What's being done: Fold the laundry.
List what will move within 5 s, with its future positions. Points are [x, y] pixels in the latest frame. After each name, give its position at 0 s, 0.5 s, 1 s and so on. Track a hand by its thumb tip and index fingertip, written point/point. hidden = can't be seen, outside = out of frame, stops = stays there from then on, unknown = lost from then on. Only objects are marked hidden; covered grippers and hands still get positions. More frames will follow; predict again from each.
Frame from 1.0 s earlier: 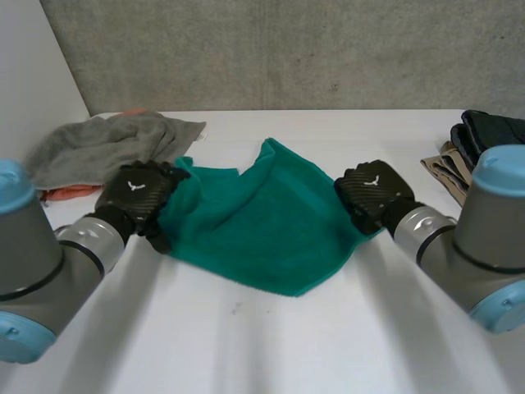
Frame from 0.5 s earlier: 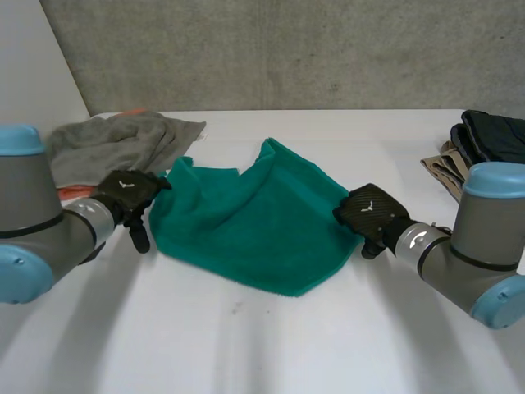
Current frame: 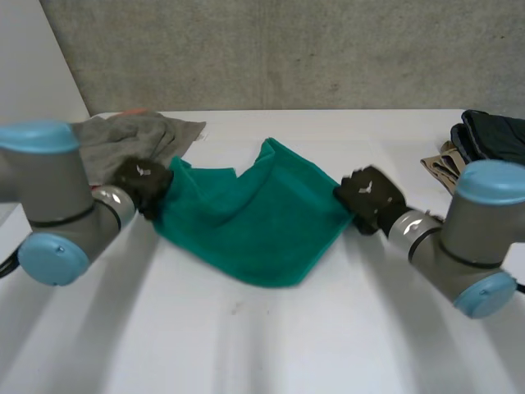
green towel: [258, 217] [220, 190] [250, 205] [260, 214] [279, 217] [277, 186] [260, 205] [261, 206] [262, 207] [278, 213] [304, 223]
left robot hand: [155, 218]/[168, 190] [167, 108]/[172, 83] [176, 147]/[185, 117] [185, 179]/[207, 130] [227, 210]/[241, 191] [150, 164]/[163, 127] [127, 211]/[144, 167] [126, 221]/[148, 180] [124, 231]/[153, 192] [124, 218]/[147, 183] [125, 189]/[135, 161]
right robot hand: [361, 230]/[337, 196] [367, 204]/[348, 181] [363, 218]/[349, 182] [376, 205]/[362, 174] [398, 200]/[382, 171] [421, 191]/[405, 163] [404, 214]/[388, 186] [404, 215]/[388, 187] [404, 217]/[387, 188] [422, 198]/[403, 170] [452, 164]/[430, 141]

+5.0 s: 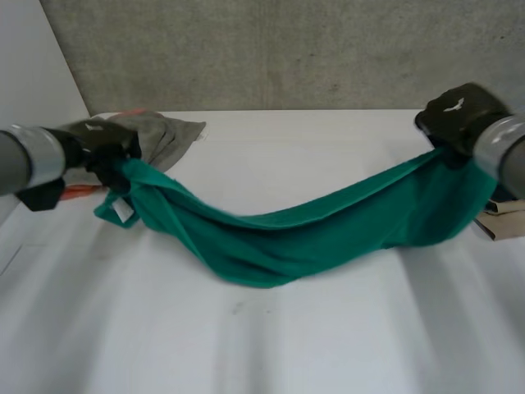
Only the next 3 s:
green towel: [304, 223] [290, 211] [277, 198] [270, 190] [279, 222] [291, 227] [341, 55]
left robot hand: [125, 189]/[135, 161] [138, 203]/[151, 174] [151, 217]/[166, 187] [162, 224]/[179, 193] [116, 269]/[147, 237] [126, 202]/[146, 182] outside
right robot hand: [452, 164]/[430, 141] [427, 186]/[407, 159] [401, 207]/[384, 178] [390, 219]/[374, 188] [436, 257]/[416, 236] [439, 208]/[418, 188] outside

